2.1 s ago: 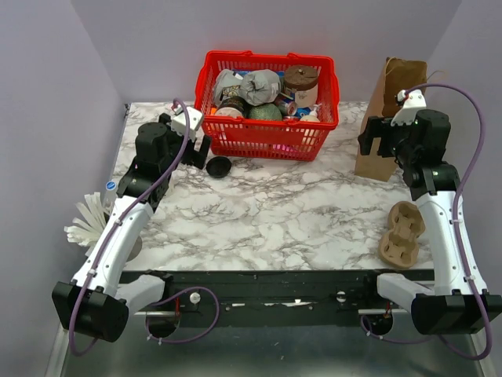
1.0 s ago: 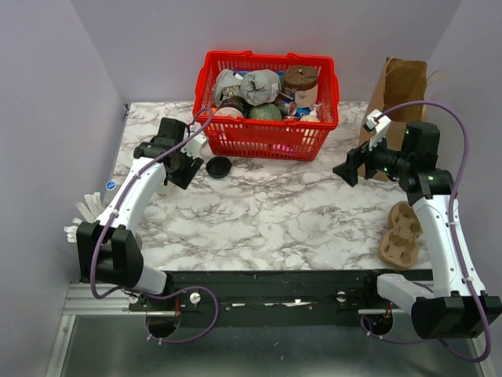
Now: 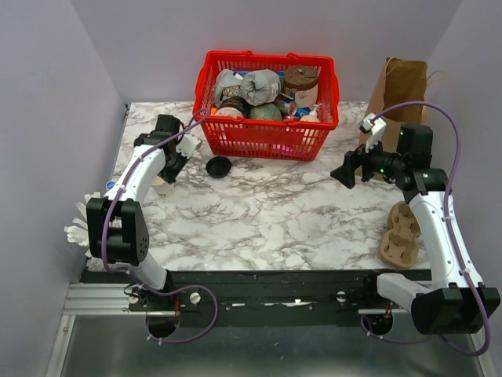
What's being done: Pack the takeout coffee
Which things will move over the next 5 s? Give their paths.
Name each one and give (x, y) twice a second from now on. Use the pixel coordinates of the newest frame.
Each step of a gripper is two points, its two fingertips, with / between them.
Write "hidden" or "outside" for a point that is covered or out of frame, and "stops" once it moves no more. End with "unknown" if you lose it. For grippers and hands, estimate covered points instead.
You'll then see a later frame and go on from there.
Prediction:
white paper cup: (163, 185) (169, 187) (211, 199) (258, 212) (272, 216) (272, 214) stops
robot's left gripper: (168, 180)/(171, 182) (173, 184)/(173, 184) (218, 202)/(218, 202) (268, 217)/(268, 217) (275, 225)/(275, 225) (272, 220)/(272, 220) (285, 196)/(287, 214) (233, 141)/(244, 155) (225, 167)/(232, 176) (228, 165)/(235, 173) (225, 171)/(231, 178)
robot's right gripper: (332, 172)/(350, 157) (331, 172)/(350, 156) (333, 166)/(354, 154) (337, 162)/(360, 154) (337, 162)/(361, 157) (337, 165)/(361, 159) (339, 154)/(362, 147) (338, 148)/(362, 138) (339, 142)/(362, 131) (339, 144)/(361, 133) (339, 150)/(362, 138)

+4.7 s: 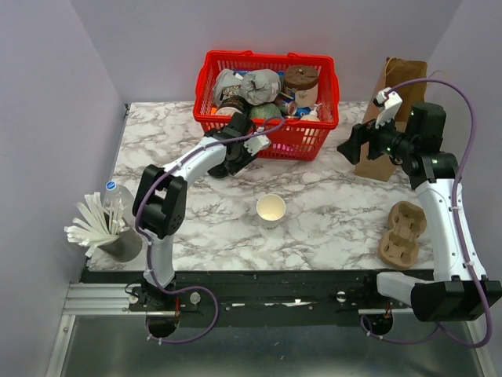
black cup lid: (219, 167) hidden hidden hidden hidden (257, 183) (272, 196) (273, 197) (274, 200) (274, 205) (273, 207)
robot's left gripper: (229, 164)/(235, 172) (226, 166)/(232, 174) (225, 171)/(231, 177) (226, 174)/(226, 174) (231, 179)/(231, 179) (263, 186)/(263, 186) (272, 194)/(272, 194) (274, 196)/(274, 196) (274, 197)/(274, 197) (274, 200)/(274, 200) (270, 200)/(271, 200)
robot's right gripper: (339, 147)/(362, 135) (338, 150)/(361, 138) (338, 150)/(360, 139) (338, 150)/(360, 139) (336, 155)/(357, 143) (322, 175)/(334, 161) (306, 201)/(313, 187) (295, 199)/(301, 185) (287, 198)/(293, 184) (282, 196)/(288, 182) (280, 197)/(286, 181)

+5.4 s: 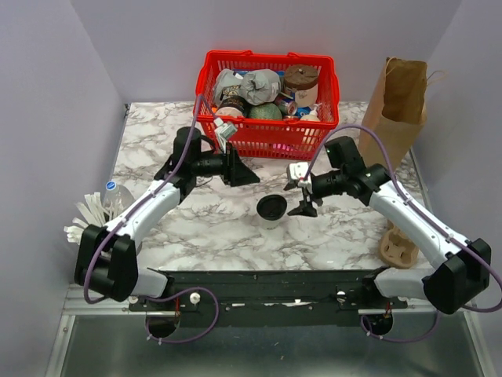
robot's left gripper: (257, 175)/(260, 179) (228, 177)/(236, 184) (228, 179)/(236, 186) (228, 179)/(236, 187) (229, 181)/(237, 188) (229, 181)/(237, 188) (229, 181)/(237, 189) (230, 181)/(237, 188) (235, 185)/(243, 199) (241, 184)/(248, 204) (247, 187)/(253, 207)
robot's right gripper: (288, 213)/(285, 190) (282, 211)/(276, 200) (291, 220)/(284, 211) (288, 218)/(281, 208) (290, 217)/(284, 208) (285, 217)/(278, 209) (283, 216)/(280, 213) (280, 209)/(280, 209) (276, 188)/(276, 188) (277, 199)/(277, 199) (278, 198)/(278, 198)

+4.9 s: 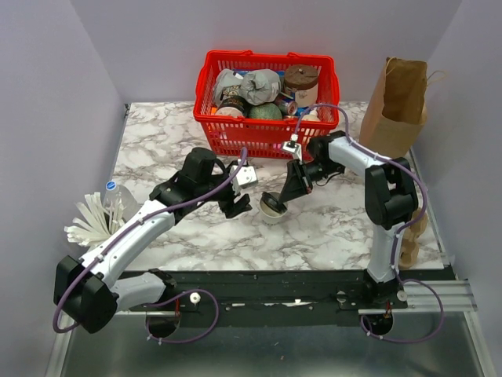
black cup lid: (274, 202) (273, 196) (275, 196) (275, 196) (276, 189) (277, 185) (275, 186) (272, 188) (272, 189) (274, 188) (269, 193)
robot's left gripper: (247, 187)/(252, 208) (251, 186)/(256, 208) (262, 181)/(262, 205) (268, 183)/(268, 206) (267, 181)/(268, 205) (264, 174)/(265, 198) (264, 173)/(264, 197) (273, 179)/(269, 198) (272, 189)/(270, 195) (269, 190)/(270, 196) (265, 200)/(267, 203)
robot's right gripper: (278, 201)/(278, 201) (278, 196)/(278, 196) (280, 195)/(280, 195) (280, 197)/(280, 197) (283, 194)/(283, 194) (277, 187)/(277, 187) (280, 190)/(280, 190) (277, 192)/(277, 192) (277, 192)/(277, 192) (292, 176)/(299, 158) (283, 179)/(293, 169)

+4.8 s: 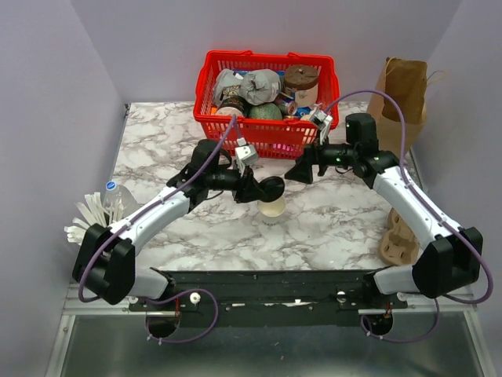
black cup lid: (271, 188) (268, 197) (270, 197) (270, 197) (269, 198) (270, 199) stops
robot's left gripper: (267, 192)/(268, 196) (263, 195)/(266, 198) (263, 195)/(266, 197) (258, 191)/(263, 193) stops
robot's right gripper: (285, 175)/(295, 162) (280, 184)/(290, 174) (278, 193)/(288, 184) (274, 194)/(285, 185) (272, 195)/(283, 187) (272, 194)/(284, 187) (272, 195)/(285, 187) (273, 197)/(286, 190) (275, 201)/(287, 195) stops

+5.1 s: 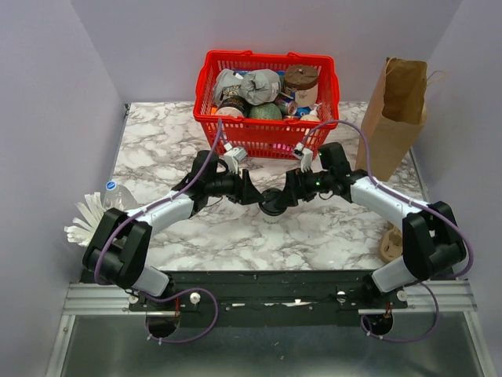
white paper cup: (271, 208) (272, 207) (272, 206) (271, 204) (267, 202) (264, 201) (262, 202) stops
black cup lid: (273, 202) (273, 201) (273, 200) (271, 197) (267, 196) (265, 194) (263, 196) stops
robot's left gripper: (257, 195)/(265, 198) (258, 193)/(265, 196) (259, 190)/(266, 194) (259, 192)/(266, 195) (257, 188)/(263, 189) (258, 187)/(262, 186) (259, 187)/(263, 186) (259, 188)/(263, 188) (257, 183)/(264, 186) (252, 200)/(261, 201) (255, 200)/(260, 199)
robot's right gripper: (275, 204)/(288, 198) (274, 201)/(286, 196) (273, 197)/(284, 193) (272, 192)/(280, 190) (271, 192)/(277, 190) (268, 191)/(273, 189) (268, 195)/(272, 193) stops

